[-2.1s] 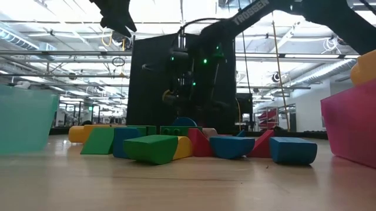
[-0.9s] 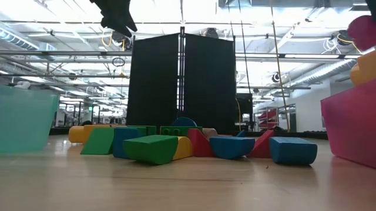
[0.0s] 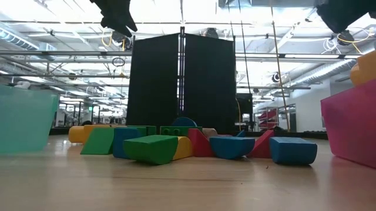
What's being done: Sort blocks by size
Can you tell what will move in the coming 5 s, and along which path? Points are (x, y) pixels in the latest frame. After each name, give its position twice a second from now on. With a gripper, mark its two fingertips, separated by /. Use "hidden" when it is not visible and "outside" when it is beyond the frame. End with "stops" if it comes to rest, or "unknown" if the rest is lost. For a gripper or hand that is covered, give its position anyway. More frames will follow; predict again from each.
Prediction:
robot's left gripper: (131, 36)/(136, 31) (131, 36)/(136, 31) (134, 40)/(139, 35) (134, 40)/(139, 35) (131, 42)/(137, 37) stops
robot's right gripper: outside outside (349, 40)/(356, 53) (188, 76)/(203, 84) (158, 112)/(173, 115) (170, 119)/(185, 120) (170, 129)/(185, 130) (173, 124)/(175, 125) (168, 115)/(177, 118) (170, 120)/(186, 124) (179, 127)/(191, 130)

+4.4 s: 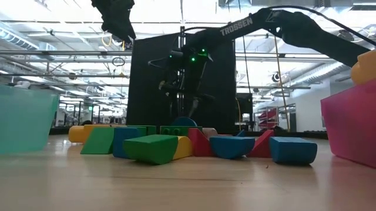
robot's left gripper: (130, 43)/(135, 38) (130, 43)/(135, 38) (130, 42)/(135, 38) (129, 43)/(134, 39) (129, 43)/(134, 39) (130, 42)/(135, 38) (131, 42)/(136, 37) (132, 41)/(137, 37) (132, 41)/(138, 36) (135, 43)/(141, 38) (139, 54)/(146, 49)
robot's right gripper: (172, 118)/(188, 122) (178, 127)/(192, 130) (214, 128)/(220, 128) (218, 108)/(224, 106) (213, 114)/(226, 111) (216, 141)/(228, 139) (218, 136)/(224, 135) (274, 54)/(281, 56) outside outside outside

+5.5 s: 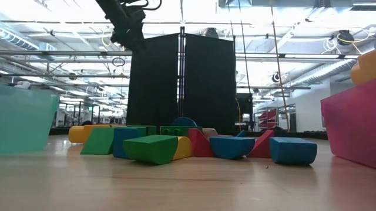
yellow studded block: hidden hidden hidden hidden hidden hidden hidden hidden (179, 80) (195, 11) hidden
robot's left gripper: (139, 54)/(146, 49) (138, 54)/(145, 50) (122, 63)/(129, 57) (124, 84)/(135, 77) (114, 107)/(129, 101) (116, 122)/(132, 114) (129, 140)/(145, 130) (153, 127)/(154, 126) (188, 76)/(188, 75) outside outside
robot's right gripper: outside outside (274, 22)/(293, 40) (260, 22)/(277, 39) (260, 22)/(275, 38) (260, 22)/(276, 38) (259, 21)/(275, 37) (259, 21)/(275, 37) (247, 16)/(262, 29) outside outside

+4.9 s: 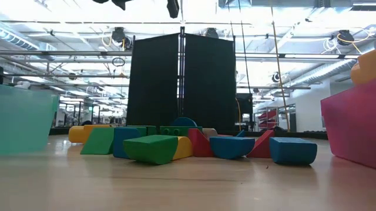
robot's left gripper: outside outside outside outside outside outside outside outside outside outside (191, 6)/outside

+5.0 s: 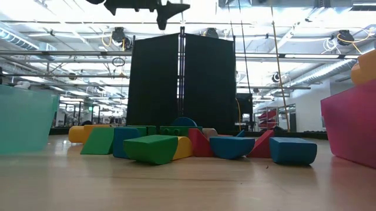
yellow studded block: (89, 134) (89, 134) (89, 134) (89, 134) (89, 134) (89, 134) (89, 134) (89, 134) (89, 134) (92, 134) (105, 129)
robot's left gripper: (191, 6)/outside (186, 18)/(186, 2) (185, 20)/(185, 4) (185, 20)/(185, 4) (185, 20)/(185, 4) (164, 51)/(165, 37) (124, 76)/(115, 68) (111, 88)/(83, 88) (116, 110)/(88, 114) (117, 135)/(88, 139) (117, 143)/(92, 146)
robot's right gripper: outside outside outside outside outside outside (348, 15)/(351, 44) (347, 17)/(347, 45) (347, 17)/(347, 45) (346, 16)/(346, 45) (338, 21)/(337, 47)

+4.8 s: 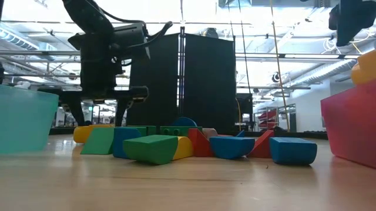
yellow studded block: (93, 134) (122, 122) (151, 110) (184, 72) (214, 28) hidden hidden hidden hidden hidden hidden
robot's left gripper: (118, 142)/(88, 146) (113, 143)/(101, 144) (138, 129)/(130, 130) (187, 76)/(184, 77) (212, 38)/(211, 38) outside outside outside outside outside outside
robot's right gripper: (343, 19)/(342, 46) (337, 21)/(337, 47) (317, 22)/(323, 46) (306, 10)/(314, 32) outside/(312, 13) outside outside outside outside outside outside

